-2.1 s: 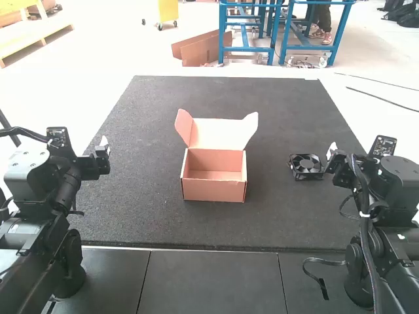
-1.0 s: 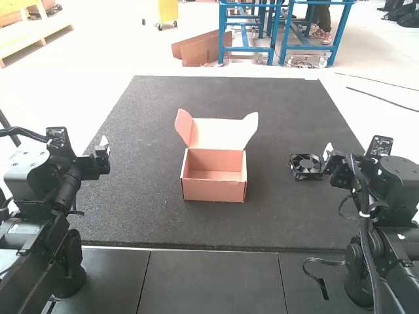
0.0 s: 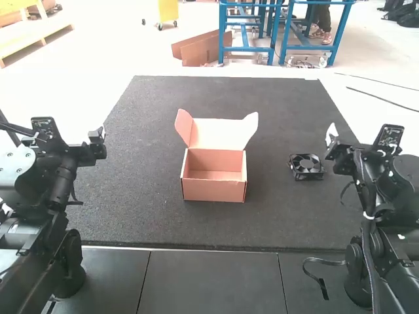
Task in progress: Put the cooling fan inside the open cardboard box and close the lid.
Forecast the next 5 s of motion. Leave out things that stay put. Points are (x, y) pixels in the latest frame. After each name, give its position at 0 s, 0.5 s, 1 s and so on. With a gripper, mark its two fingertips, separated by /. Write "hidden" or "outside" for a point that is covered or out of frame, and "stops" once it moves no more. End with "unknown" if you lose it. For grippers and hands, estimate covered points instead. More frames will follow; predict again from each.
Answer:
black cooling fan: (306, 167) (306, 167) (306, 167) (306, 167) (306, 167) (306, 167) (306, 167) (306, 167) (306, 167) (307, 167) (315, 161)
robot's left gripper: (58, 122)/(99, 121) (48, 90)/(92, 91) (53, 62)/(96, 63) (80, 68)/(117, 68) (87, 107)/(122, 109) (89, 119)/(124, 122) (84, 117)/(119, 120) (83, 118)/(118, 120) (83, 118)/(118, 120) (82, 116)/(118, 117) (81, 113)/(117, 114)
robot's right gripper: (333, 130)/(370, 133) (341, 104)/(382, 106) (347, 63)/(390, 66) (331, 82)/(368, 82) (333, 112)/(368, 112) (324, 138)/(356, 137) (323, 150)/(353, 149) (320, 157)/(349, 156) (319, 163)/(347, 162) (318, 167)/(345, 165) (328, 168)/(328, 168)

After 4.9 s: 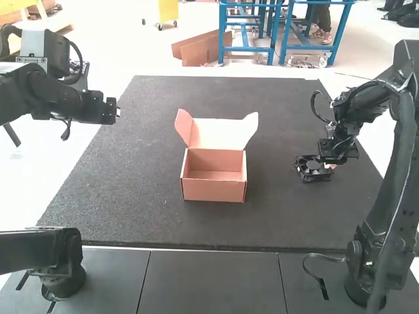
black cooling fan: (314, 168) (321, 133) (289, 91) (245, 92) (209, 117) (209, 135) (213, 158) (214, 165) (216, 173) (217, 177) (217, 177)
robot's left gripper: (81, 113)/(117, 114) (81, 115)/(117, 116) (81, 115)/(117, 116) (82, 114)/(117, 115) (82, 112)/(117, 112) (82, 111)/(117, 112) (82, 114)/(117, 113) (80, 114)/(116, 113) (80, 112)/(116, 111) (91, 116)/(124, 115) (122, 116)/(152, 117)
robot's right gripper: (327, 168)/(327, 168) (335, 135)/(335, 135) (309, 90)/(309, 90) (266, 94)/(266, 94) (230, 120)/(230, 120) (227, 138)/(227, 138) (229, 159)/(229, 159) (227, 166)/(230, 167) (203, 119)/(228, 131) (237, 93)/(266, 96) (257, 94)/(285, 96)

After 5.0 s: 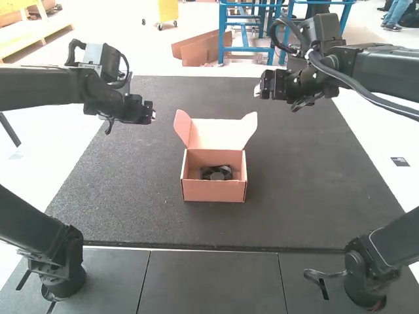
robot's left gripper: (122, 116)/(152, 117) (130, 115)/(158, 115) (145, 114)/(172, 115) (152, 117)/(179, 117) (152, 117)/(179, 118) (151, 118)/(178, 118) (151, 119)/(178, 119) (153, 117)/(180, 117) (150, 123)/(177, 123) (155, 125)/(182, 124) (165, 131)/(191, 131)
robot's right gripper: (257, 94)/(285, 96) (244, 102)/(270, 106) (241, 102)/(265, 108) (243, 114)/(259, 118) (248, 114)/(254, 115) (251, 114)/(251, 114) (248, 116)/(248, 116) (251, 119)/(252, 119) (248, 124)/(248, 124) (247, 126)/(247, 126) (244, 130)/(244, 130)

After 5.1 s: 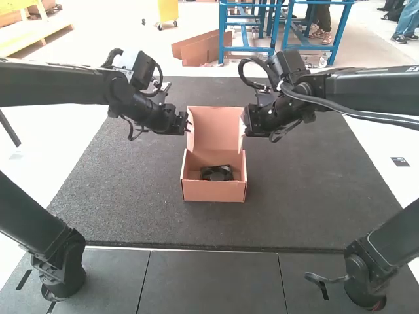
cardboard box with hinged lid: (214, 154) (213, 157) (213, 160) (213, 164) (213, 168) (213, 168) (213, 168) (213, 168) (213, 175) stops
robot's left gripper: (166, 131)/(192, 131) (161, 136)/(188, 137) (160, 143)/(186, 144) (157, 146)/(183, 147) (153, 149)/(180, 151) (132, 142)/(162, 144) (147, 110)/(176, 111) (169, 114)/(197, 118) (178, 139)/(204, 146) (179, 162)/(204, 171) (179, 167)/(204, 178)
robot's right gripper: (242, 132)/(242, 132) (240, 142)/(240, 142) (242, 156)/(242, 156) (242, 169)/(242, 169) (244, 177)/(251, 173) (238, 143)/(264, 133) (259, 129)/(287, 118) (266, 122)/(296, 112) (266, 117)/(296, 109) (265, 127)/(293, 118) (264, 127)/(292, 118)

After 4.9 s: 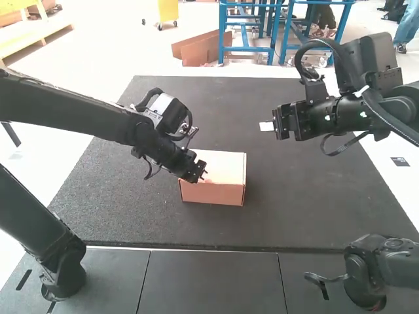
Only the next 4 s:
robot's left gripper: (179, 167)/(204, 177) (175, 113)/(203, 119) (144, 56)/(176, 61) (104, 73)/(140, 79) (87, 108)/(125, 113) (85, 130)/(122, 132) (93, 142)/(128, 145) stops
robot's right gripper: (264, 127)/(292, 118) (263, 121)/(292, 112) (272, 90)/(305, 83) (287, 92)/(321, 82) (310, 111)/(346, 106) (321, 132)/(356, 130) (331, 147)/(367, 149) (338, 149)/(376, 153) (330, 152)/(367, 154)

